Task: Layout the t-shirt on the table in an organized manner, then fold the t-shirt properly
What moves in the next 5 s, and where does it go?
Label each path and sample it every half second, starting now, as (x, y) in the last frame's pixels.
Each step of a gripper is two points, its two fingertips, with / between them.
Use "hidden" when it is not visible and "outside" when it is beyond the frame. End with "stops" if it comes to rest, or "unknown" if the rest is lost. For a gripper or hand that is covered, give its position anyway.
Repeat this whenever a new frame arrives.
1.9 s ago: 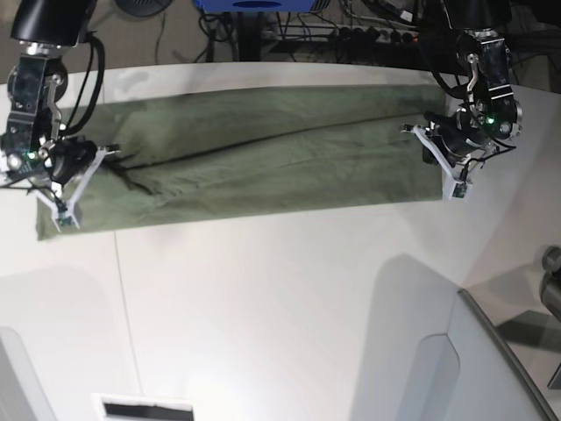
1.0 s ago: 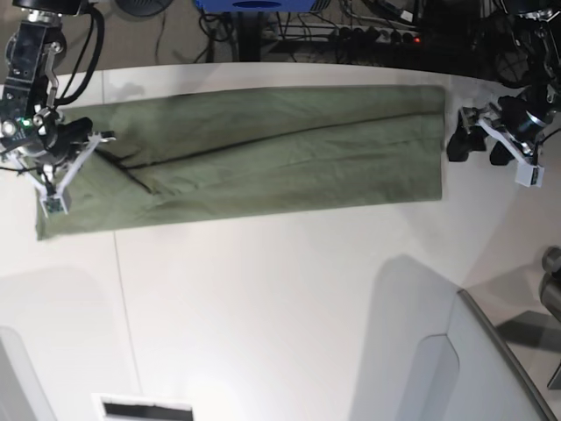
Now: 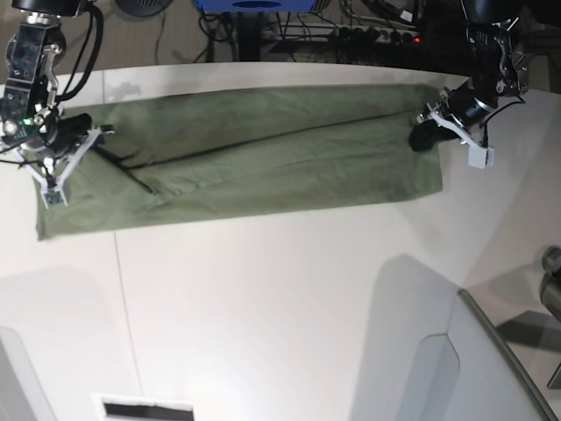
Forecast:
green t-shirt: (242, 155) (244, 163) (224, 163) (216, 164) (209, 164) stops
robot's left gripper: (420, 145)/(417, 146) (440, 181)/(438, 180) (350, 190)/(346, 188) (288, 173)/(285, 171) (277, 184)/(274, 182) (277, 178)/(273, 176) (268, 182)/(242, 163) (238, 194)/(219, 178) (326, 197)/(326, 197) (334, 196)/(333, 196) (383, 191)/(383, 191)
robot's right gripper: (84, 161)/(83, 162) (85, 161)/(85, 161) (86, 161)/(85, 161) (85, 161)/(84, 161) (85, 161)/(85, 161) (85, 161)/(85, 161) (85, 161)/(85, 161) (85, 161)/(85, 161) (87, 161)/(87, 161) (86, 160)/(86, 161) (67, 173)/(65, 172)

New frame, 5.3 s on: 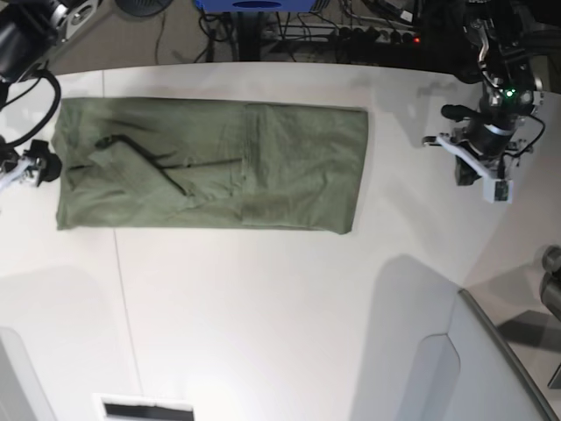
green t-shirt: (209, 164) (209, 164) (209, 164) (209, 164) (209, 164) (209, 164) (217, 167) (226, 169) (235, 172) (256, 172) (265, 172)
robot's left gripper: (461, 185)/(461, 185) (490, 156)/(490, 156) (488, 158)/(488, 158) (485, 150)/(485, 150) (484, 150)/(484, 150) (484, 150)/(484, 150) (484, 150)/(484, 150) (481, 148)/(481, 148) (414, 155)/(414, 155) (367, 171)/(367, 171) (360, 171)/(359, 171)
robot's right gripper: (61, 179)/(25, 172) (78, 194)/(62, 175) (59, 180)/(40, 163) (63, 178)/(45, 160) (95, 178)/(76, 162) (111, 174)/(95, 162) (113, 170)/(103, 163) (108, 188)/(106, 188) (151, 193)/(148, 192) (205, 188)/(202, 187) (253, 180)/(250, 179)

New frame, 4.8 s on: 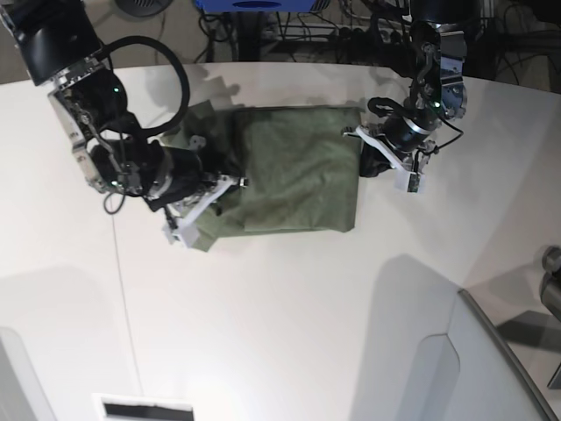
robot's left gripper: (366, 171)/(366, 171) (342, 173)/(342, 173) (359, 169)/(359, 169) (425, 152)/(425, 152) (463, 141)/(463, 141) (462, 141)/(462, 141) (490, 140)/(490, 140) (480, 139)/(480, 139) (479, 139)/(479, 139) (479, 134)/(479, 134) (488, 136)/(487, 136)
robot's right gripper: (240, 182)/(237, 182) (264, 186)/(261, 185) (281, 178)/(278, 178) (293, 179)/(286, 179) (328, 173)/(301, 172) (382, 165)/(355, 174) (257, 181)/(256, 181) (258, 177)/(258, 177) (311, 213)/(311, 213) (326, 150)/(325, 150) (355, 121)/(318, 134)

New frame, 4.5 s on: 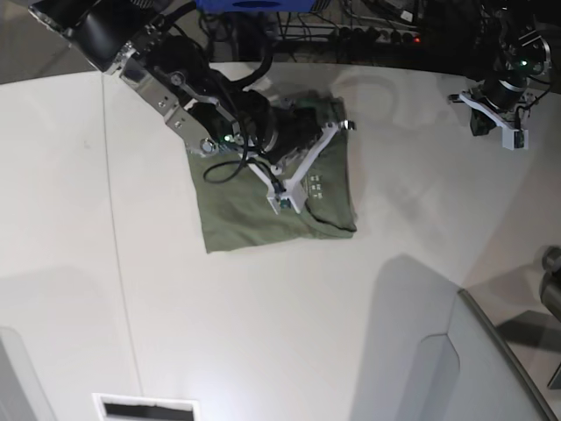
green t-shirt: (272, 173) (272, 173) (272, 173) (272, 173) (275, 167) (278, 164) stops
robot's left gripper: (479, 134)/(479, 134) (488, 136)/(487, 136) (487, 136)/(487, 136) (486, 138)/(486, 138) (486, 139)/(486, 139) (486, 138)/(486, 139) (485, 139)/(485, 139) (485, 139)/(485, 139) (485, 144)/(485, 144) (472, 144)/(472, 144) (471, 147)/(471, 147)
robot's right gripper: (326, 150)/(325, 150) (355, 121)/(318, 134) (331, 127)/(304, 135) (319, 126)/(317, 126) (330, 104)/(329, 104) (329, 106)/(328, 107) (334, 101)/(333, 102) (332, 102)/(326, 105) (355, 103)/(342, 112) (254, 143)/(254, 143) (241, 109)/(241, 109)

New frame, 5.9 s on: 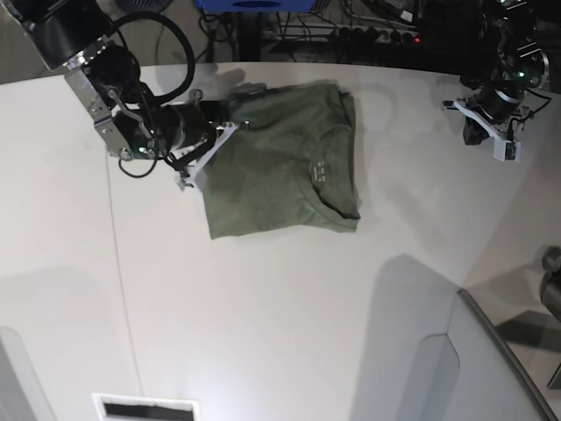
robot's left gripper: (472, 143)/(471, 143) (472, 146)/(472, 146) (471, 146)/(471, 146) (466, 144)/(466, 144) (364, 169)/(363, 169) (344, 152)/(344, 152) (339, 163)/(338, 163) (317, 130)/(317, 130) (293, 122)/(293, 122) (305, 123)/(304, 123) (302, 128)/(302, 128)
robot's right gripper: (227, 122)/(226, 122) (228, 112)/(228, 112) (257, 101)/(257, 101) (272, 114)/(271, 114) (212, 140)/(211, 140) (205, 132)/(205, 131) (205, 133)/(204, 133) (189, 144)/(188, 143) (236, 198)/(236, 198) (202, 206)/(201, 206) (220, 211)/(220, 211)

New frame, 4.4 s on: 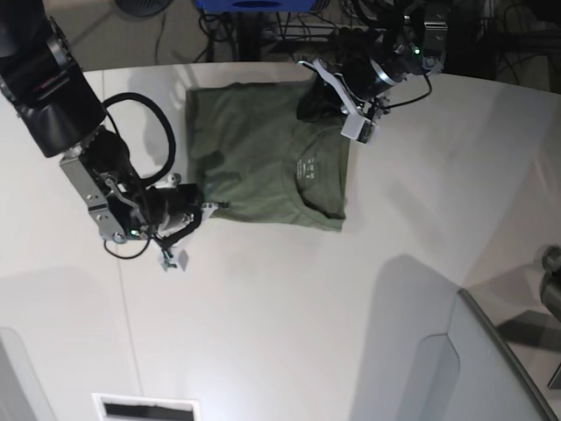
green t-shirt: (267, 154) (267, 154) (267, 154) (265, 160) (275, 187) (245, 198) (230, 194) stops
robot's left gripper: (303, 120)/(303, 120) (302, 132)/(302, 132) (320, 140)/(319, 140) (328, 155)/(328, 155) (331, 215)/(330, 215) (275, 250)/(275, 250) (234, 245)/(234, 245) (220, 282)/(220, 282) (248, 183)/(248, 183) (273, 153)/(273, 153) (277, 165)/(277, 165)
robot's right gripper: (205, 208)/(205, 208) (220, 226)/(220, 226) (209, 193)/(209, 193) (188, 193)/(188, 193) (148, 207)/(148, 207) (136, 193)/(136, 193) (130, 197)/(129, 197) (122, 189)/(121, 189) (181, 164)/(181, 164) (186, 149)/(186, 149) (166, 170)/(166, 170)

